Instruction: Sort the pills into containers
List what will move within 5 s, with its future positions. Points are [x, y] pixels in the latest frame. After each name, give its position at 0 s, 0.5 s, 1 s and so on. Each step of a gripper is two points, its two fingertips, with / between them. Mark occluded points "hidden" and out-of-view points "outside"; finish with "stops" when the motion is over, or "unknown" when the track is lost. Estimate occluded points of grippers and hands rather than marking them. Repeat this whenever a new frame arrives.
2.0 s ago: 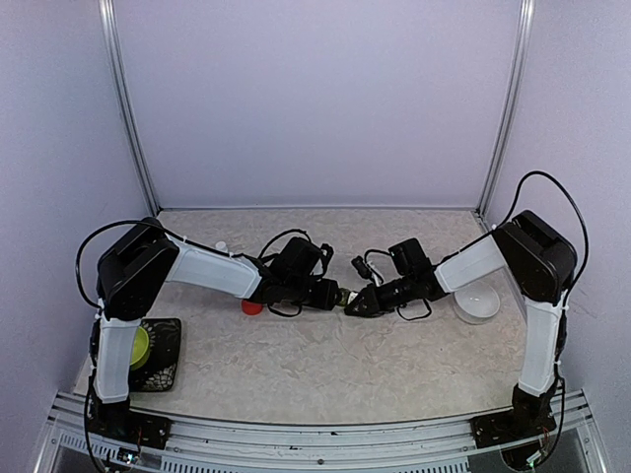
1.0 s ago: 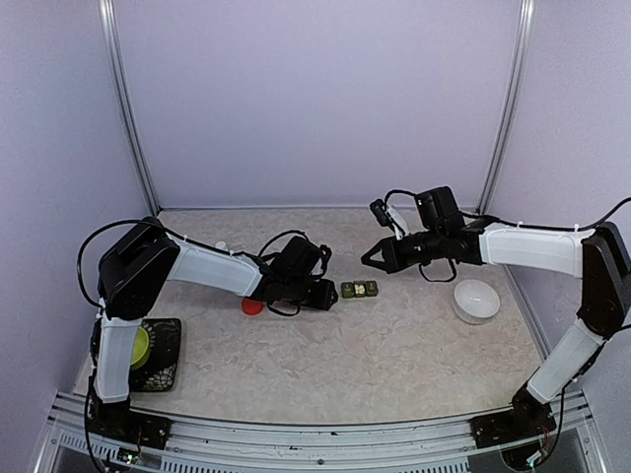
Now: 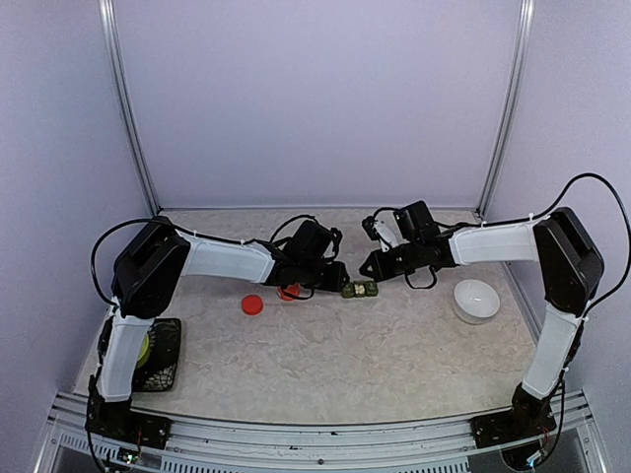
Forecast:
robot's left gripper: [336, 279]/[348, 281] [334, 287]/[346, 288] [334, 287]/[346, 288] [335, 287]/[346, 288] [330, 284]/[344, 286] [327, 240]/[355, 243] [240, 294]/[277, 299] [233, 306]/[265, 310] [239, 300]/[263, 302] [242, 300]/[265, 302] [245, 301]/[264, 303]
robot's right gripper: [363, 271]/[363, 271] [361, 272]/[361, 272] [358, 286]/[359, 286] [358, 288]/[359, 288] [360, 273]/[363, 273] [354, 269]/[369, 261] [319, 292]/[335, 274] [317, 291]/[332, 272] [317, 292]/[332, 272] [317, 298]/[332, 279] [313, 299]/[329, 278]

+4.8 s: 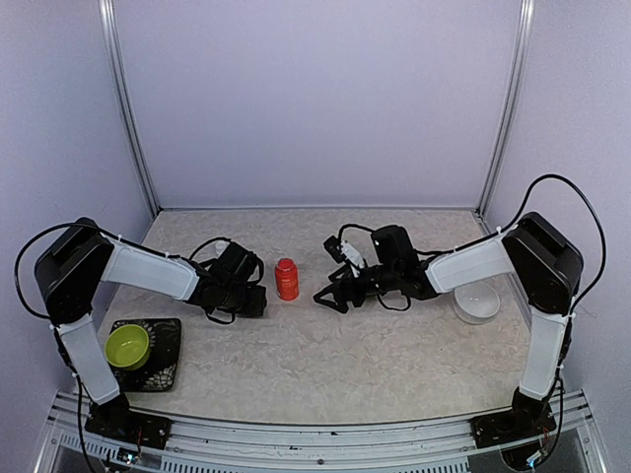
robot's left gripper: [244, 301]/[264, 303] [243, 295]/[262, 297] [244, 263]/[264, 263] [266, 255]/[285, 256] [271, 263]/[291, 265] [273, 261]/[293, 264] [274, 263]/[294, 268] [271, 261]/[291, 267] [273, 265]/[292, 269] [267, 265]/[295, 272] [265, 278]/[292, 287]
robot's right gripper: [315, 299]/[330, 280] [304, 308]/[319, 284] [279, 292]/[296, 271] [278, 291]/[287, 278] [278, 304]/[292, 285] [290, 306]/[310, 280] [303, 306]/[324, 278] [304, 304]/[326, 275] [304, 302]/[326, 273] [304, 302]/[326, 273] [307, 298]/[329, 268]

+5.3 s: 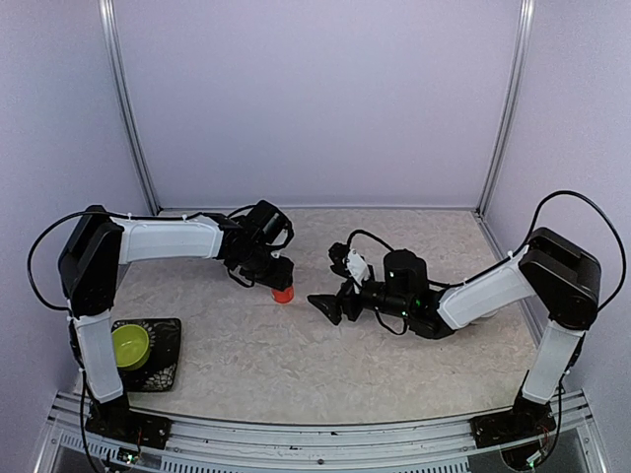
red pill bottle: [282, 282] [303, 269] [323, 255] [328, 258] stops
robot's left gripper: [271, 278]/[290, 284] [279, 277]/[298, 283] [310, 251]/[330, 258] [318, 257]/[337, 264] [318, 257]/[337, 264] [307, 250]/[342, 263] [296, 233]/[332, 241] [295, 230]/[330, 237] [308, 240]/[333, 246] [309, 241]/[332, 246] [308, 240]/[329, 243]
robot's right gripper: [309, 299]/[332, 270] [325, 309]/[342, 278] [330, 296]/[337, 262] [326, 285]/[328, 257] [325, 280]/[324, 263] [327, 280]/[326, 264] [331, 274]/[331, 257] [332, 275]/[332, 258] [329, 278]/[330, 262] stops

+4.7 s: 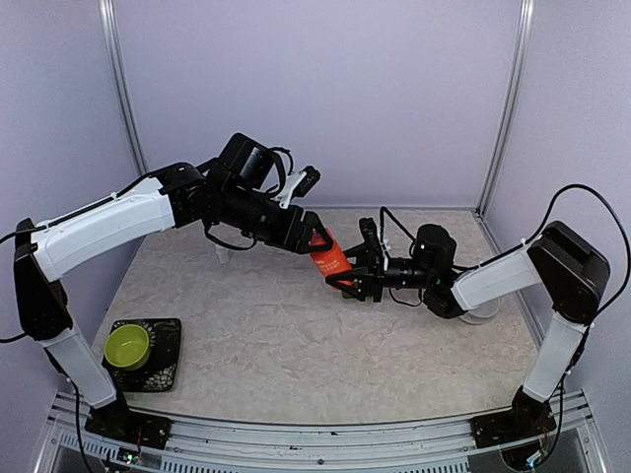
robot's left gripper: [308, 241]/[331, 246] [309, 240]/[328, 243] [305, 238]/[330, 243] [305, 234]/[331, 239] [311, 235]/[332, 239] [312, 236]/[334, 241] [313, 236]/[331, 240] [314, 229]/[332, 231] [315, 228]/[333, 228] [314, 235]/[332, 234] [317, 227]/[335, 226]
robot's right gripper: [327, 279]/[329, 262] [327, 280]/[329, 263] [327, 279]/[329, 262] [327, 278]/[328, 262] [327, 279]/[328, 262] [327, 280]/[328, 263] [327, 279]/[329, 262] [325, 271]/[328, 255] [323, 266]/[336, 248] [326, 269]/[343, 249] [324, 265]/[341, 246]

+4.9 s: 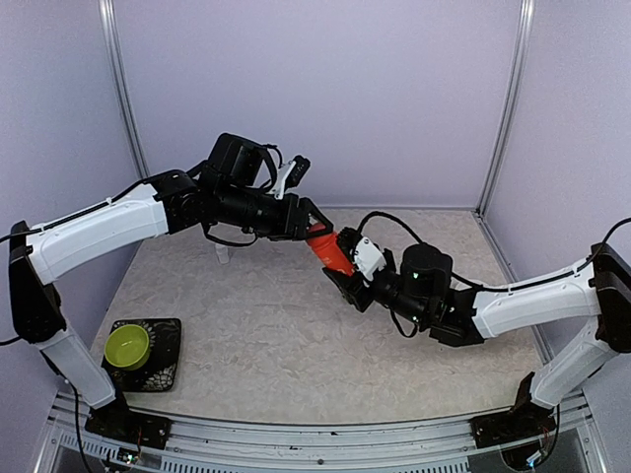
red pill bottle: [330, 251] [332, 256] [334, 260] [338, 273] [339, 272] [339, 258] [340, 249] [336, 250] [326, 256] [325, 250] [329, 243]
red bottle cap: [317, 230] [319, 230] [322, 231] [326, 242] [326, 242] [328, 228] [330, 217] [326, 219] [316, 225] [313, 220] [318, 213]
robot's left gripper: [315, 232]/[332, 232] [319, 228]/[335, 232] [322, 226]/[336, 235] [330, 237]/[337, 253] [337, 250]/[339, 288] [314, 216]/[330, 233] [321, 211]/[338, 219] [323, 211]/[343, 219] [328, 215]/[350, 225] [333, 215]/[356, 226] [313, 202]/[333, 211]
robot's right gripper: [324, 269]/[341, 250] [323, 271]/[336, 253] [326, 276]/[331, 260] [337, 292]/[329, 278] [344, 298]/[330, 285] [338, 273]/[334, 259] [337, 267]/[336, 253] [333, 266]/[333, 253] [318, 277]/[317, 263] [310, 284]/[308, 269] [326, 257]/[329, 242]

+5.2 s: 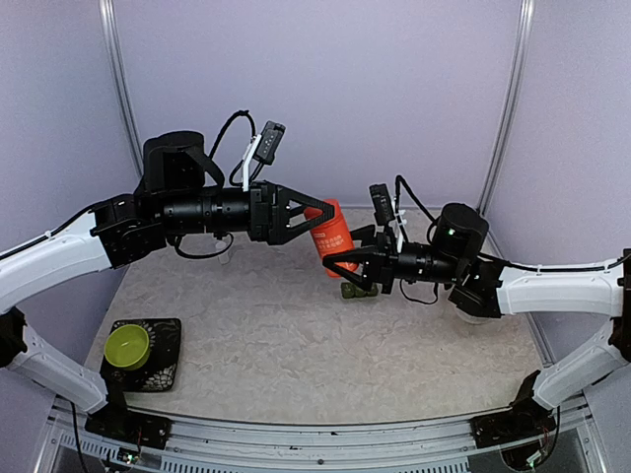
red pill bottle: [332, 239] [315, 259] [313, 258] [329, 242] [323, 246] [309, 255] [312, 257] [317, 259] [322, 257] [328, 259] [335, 264]
red bottle cap: [321, 210] [303, 229] [301, 227] [317, 213] [312, 217] [298, 226] [298, 229] [301, 234] [306, 233] [312, 233] [321, 235]
robot's left gripper: [313, 204]/[333, 212] [323, 216]/[347, 224] [328, 215]/[351, 224] [314, 202]/[335, 211] [313, 208]/[335, 215] [324, 216]/[346, 224] [293, 213]/[321, 212] [297, 229]/[323, 227] [303, 236]/[320, 234] [314, 235]/[328, 238] [321, 235]/[331, 245]
robot's right gripper: [326, 258]/[328, 243] [309, 279]/[311, 263] [301, 280]/[303, 263] [324, 259]/[328, 243] [317, 265]/[321, 249] [298, 282]/[301, 265] [304, 280]/[310, 263] [312, 281]/[321, 263] [315, 277]/[325, 258] [325, 278]/[330, 262] [336, 284]/[328, 272]

